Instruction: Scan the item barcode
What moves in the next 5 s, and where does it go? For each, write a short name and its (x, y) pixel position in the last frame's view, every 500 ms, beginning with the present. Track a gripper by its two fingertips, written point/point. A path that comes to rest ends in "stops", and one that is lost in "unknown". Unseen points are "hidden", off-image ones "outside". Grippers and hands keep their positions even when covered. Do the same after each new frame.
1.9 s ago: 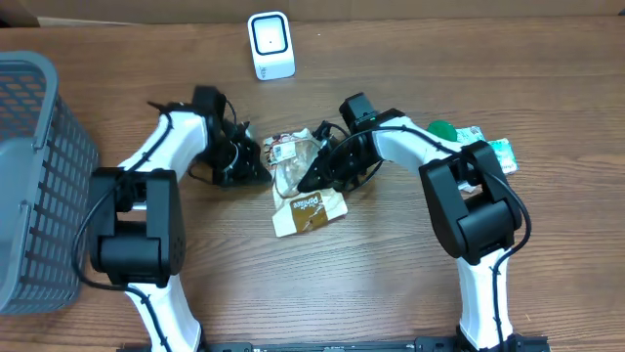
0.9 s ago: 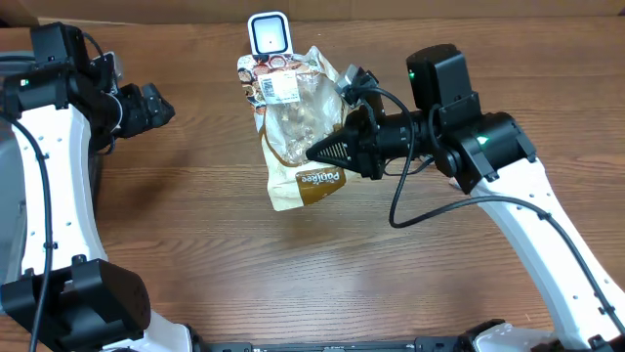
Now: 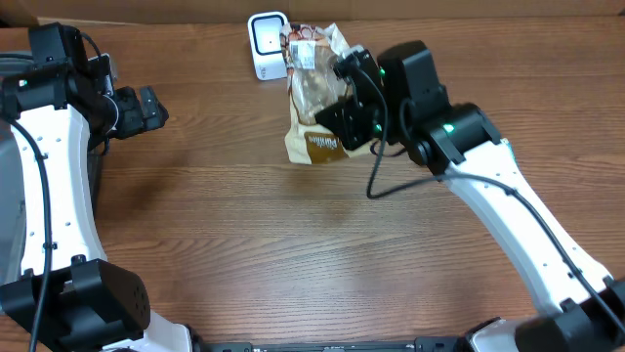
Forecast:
beige and brown snack pouch: (321, 95) (309, 22) (300, 31) (292, 39) (288, 43) (288, 43) (310, 52) (364, 85) (415, 161) (406, 189) (397, 197)
robot's right gripper: (321, 117)/(325, 114) (305, 29)/(310, 26) (319, 32)/(321, 29) (311, 49)/(313, 46) (309, 50)/(310, 47) (312, 48)/(313, 45) (312, 41)/(314, 37) (378, 118)/(382, 117) (407, 168)/(411, 167) (417, 189)/(452, 182) (424, 122)/(481, 114)

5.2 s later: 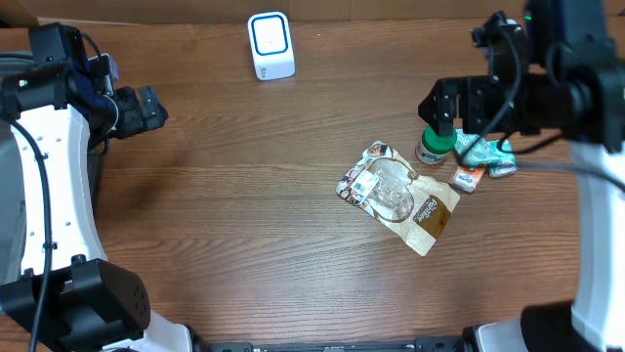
robot's left gripper: (111, 135)/(160, 117) (110, 135)/(160, 117) (110, 135)/(160, 117) (110, 135)/(160, 117) (110, 135)/(160, 117) (110, 135)/(160, 117) (110, 135)/(160, 117) (110, 135)/(160, 117) (110, 135)/(160, 117) (110, 135)/(160, 117) (128, 121)/(182, 109)
robot's right gripper: (422, 124)/(480, 116) (414, 128)/(469, 120) (434, 98)/(498, 80) (462, 130)/(530, 119) (449, 177)/(510, 165) (440, 193)/(496, 182) (430, 205)/(481, 195) stops

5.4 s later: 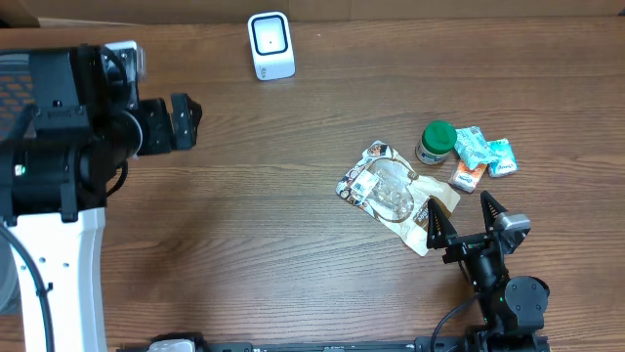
robot's left gripper: (129, 123)/(190, 115) (127, 121)/(194, 121) (150, 145)/(209, 148) (168, 179)/(224, 187) (174, 194)/(228, 205) (178, 200)/(230, 212) stops

